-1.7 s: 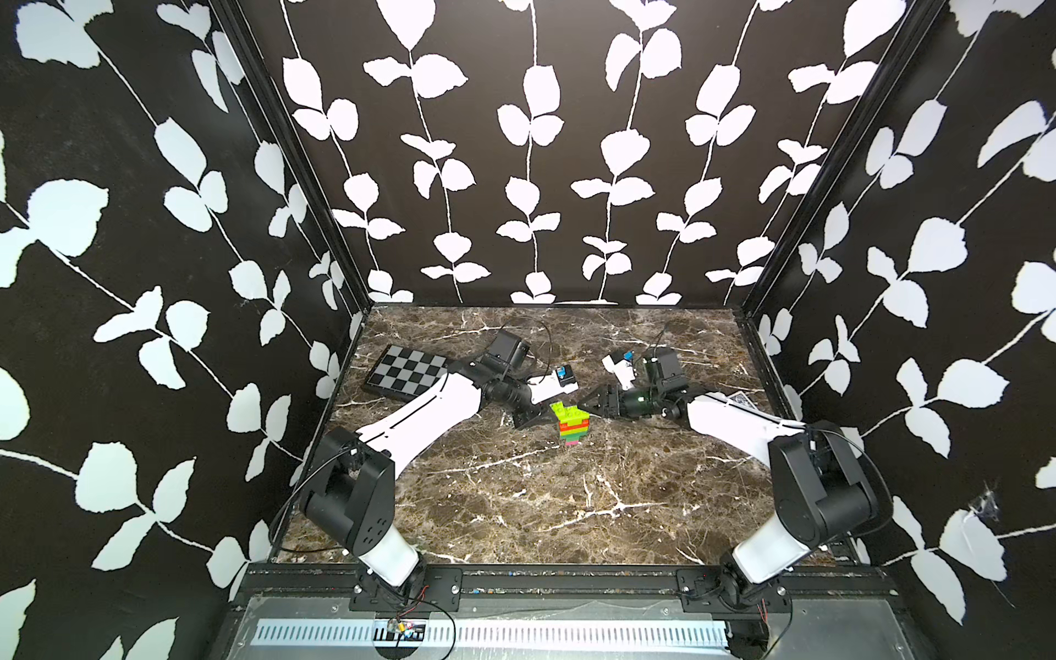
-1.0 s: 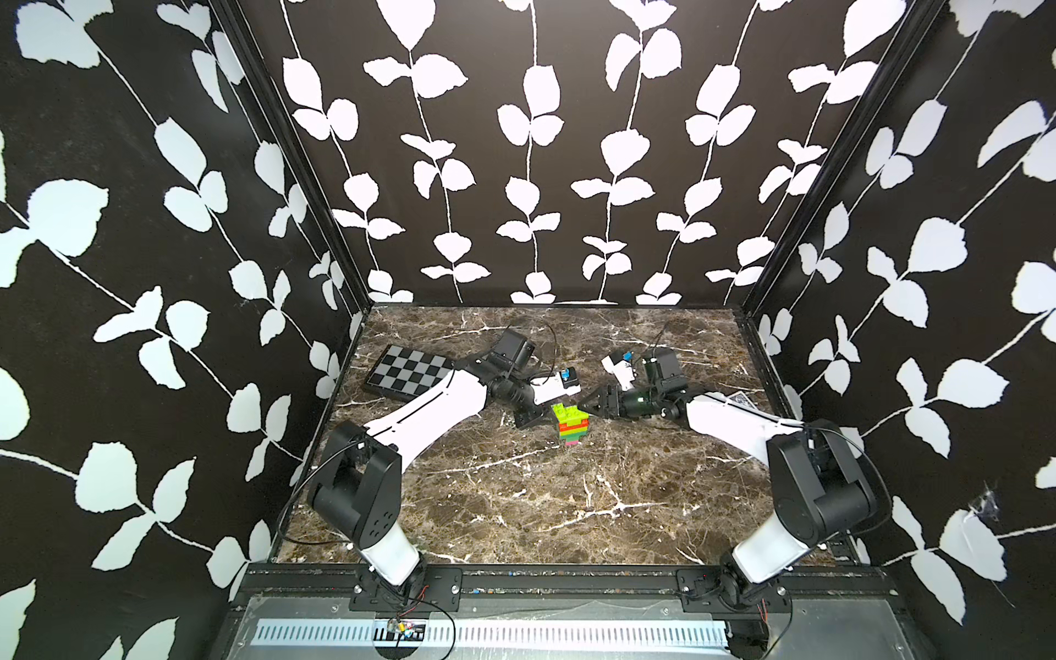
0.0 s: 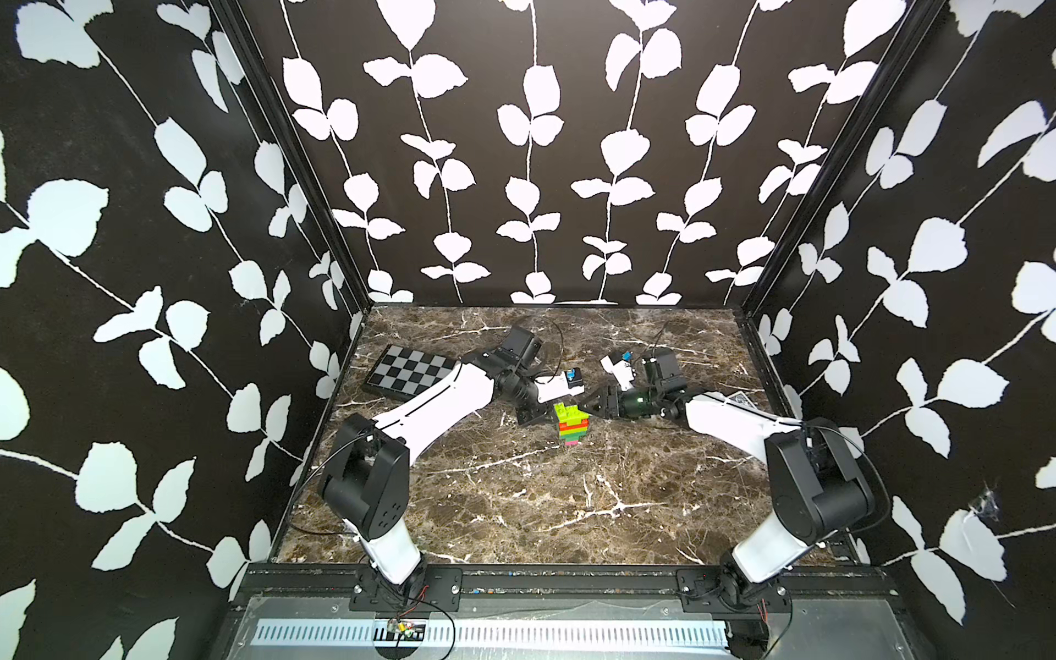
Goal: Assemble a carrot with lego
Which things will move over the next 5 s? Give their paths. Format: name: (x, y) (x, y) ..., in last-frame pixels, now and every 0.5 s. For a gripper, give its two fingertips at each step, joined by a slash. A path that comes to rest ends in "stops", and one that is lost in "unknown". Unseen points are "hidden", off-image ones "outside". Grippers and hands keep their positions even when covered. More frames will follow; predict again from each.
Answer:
pink lego brick: hidden (487, 398) (487, 398) (487, 398) (487, 398) (487, 398) hidden hidden hidden (521, 416) (553, 470)
left gripper: (558, 414)/(556, 403) (560, 414)/(558, 403) (562, 414)/(560, 403) (564, 417)/(562, 403) (556, 416)/(552, 400) (526, 409)/(524, 394) (501, 412)/(505, 394) (497, 413)/(500, 397) (503, 409)/(506, 399) (516, 425)/(523, 411) (556, 493)/(562, 479)
right gripper: (578, 409)/(579, 401) (576, 408)/(578, 401) (576, 408)/(578, 401) (577, 409)/(579, 402) (584, 407)/(585, 399) (595, 397)/(597, 388) (600, 392)/(603, 382) (599, 393)/(602, 385) (605, 399)/(608, 390) (619, 407)/(622, 397) (634, 421)/(637, 412)

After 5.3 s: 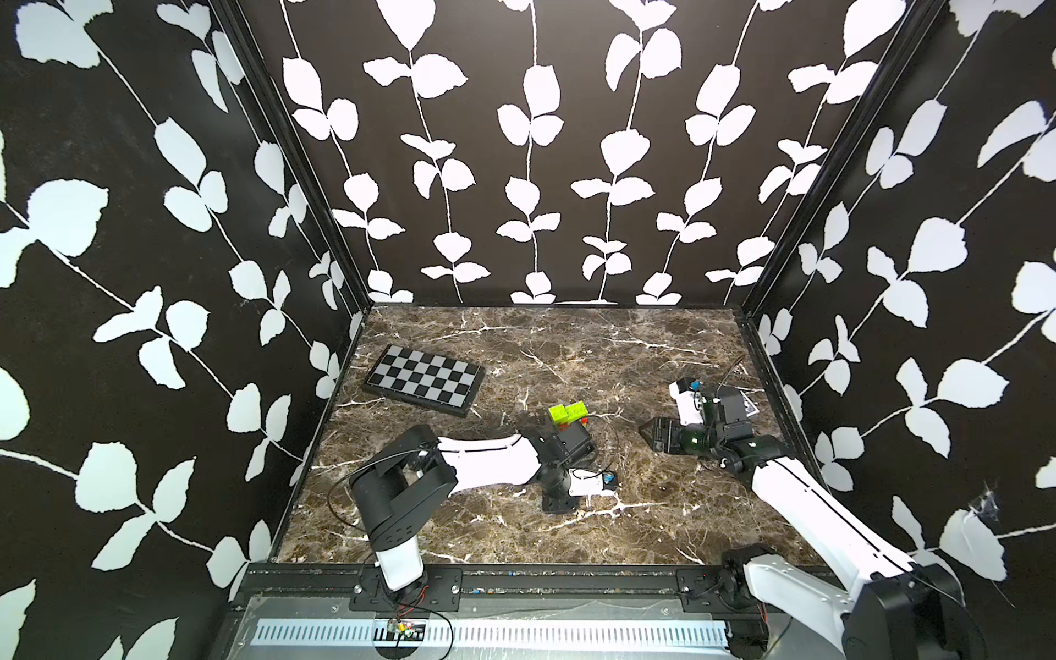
pink lego brick: hidden (569, 502) (569, 502) (568, 502) (568, 505) (566, 504) (581, 486) (616, 438) stops
left gripper: (566, 510)/(569, 497) (568, 485)/(562, 472) (547, 447)/(540, 429) (540, 428)/(530, 415) (538, 427)/(528, 414) (537, 426)/(527, 414) (542, 430)/(532, 418) (562, 439)/(551, 425) (571, 429)/(560, 418) stops
right gripper: (639, 434)/(642, 424) (608, 464)/(611, 453) (572, 496)/(569, 485) (558, 515)/(569, 496) (564, 518)/(574, 500) (563, 515)/(573, 499) (576, 494)/(587, 480) (609, 446)/(624, 432) stops

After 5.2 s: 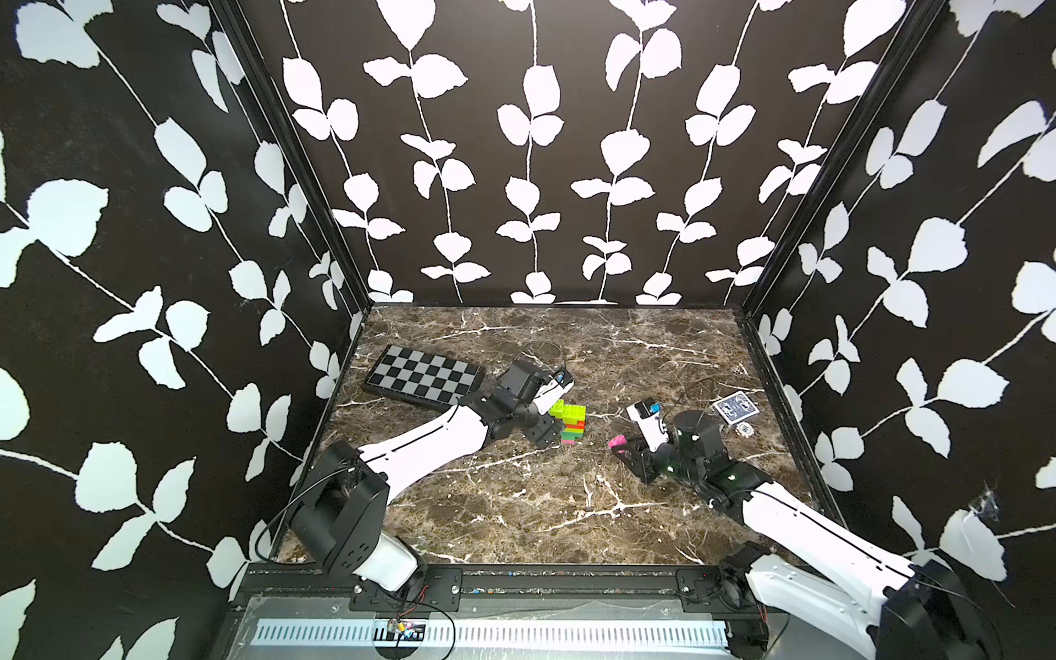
pink lego brick: (617, 442) (609, 429) (597, 410) (589, 404) stops
left gripper: (563, 426)/(554, 414) (561, 420)/(555, 408) (558, 410)/(556, 398) stops
right gripper: (612, 450)/(625, 437) (605, 438)/(617, 424) (593, 419)/(602, 403) (586, 413)/(593, 397) stops

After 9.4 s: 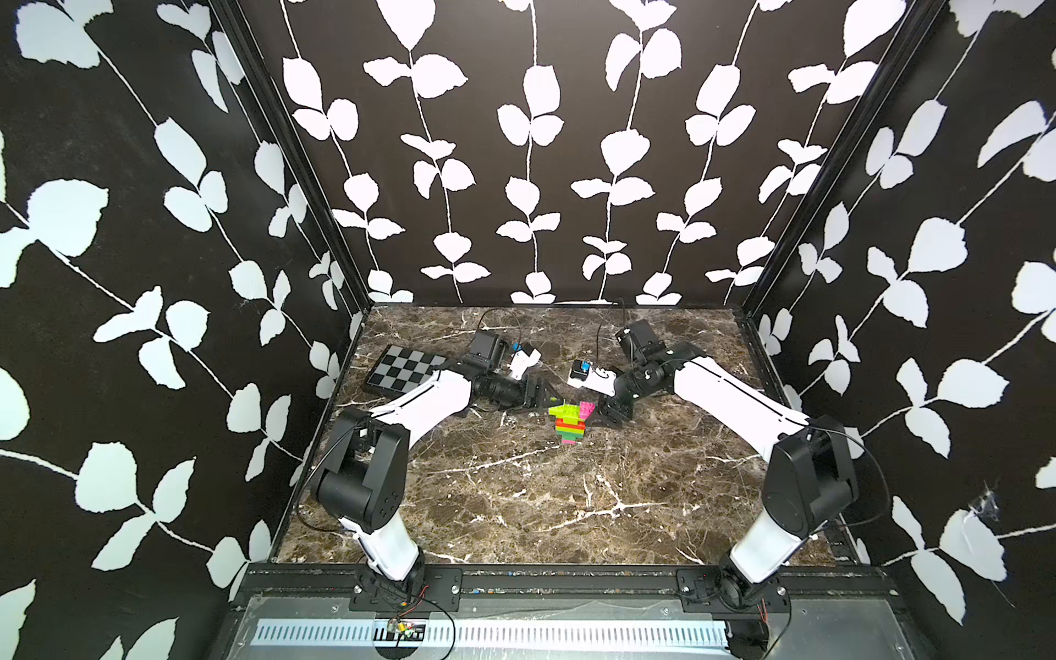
left gripper: (561, 403)/(558, 391) (557, 396)/(554, 384) (553, 389)/(550, 378) (551, 387)/(547, 375) (549, 386)/(544, 375) (548, 388)/(543, 377) (505, 387)/(514, 379) (407, 395)/(453, 397) (414, 415)/(461, 417) (404, 409)/(452, 411) (404, 409)/(452, 411)
right gripper: (589, 424)/(591, 398) (580, 423)/(585, 398) (571, 421)/(580, 398) (575, 416)/(578, 397) (582, 411)/(578, 396) (604, 415)/(594, 397) (646, 399)/(646, 389) (690, 412)/(728, 410) (687, 410)/(730, 410) stops

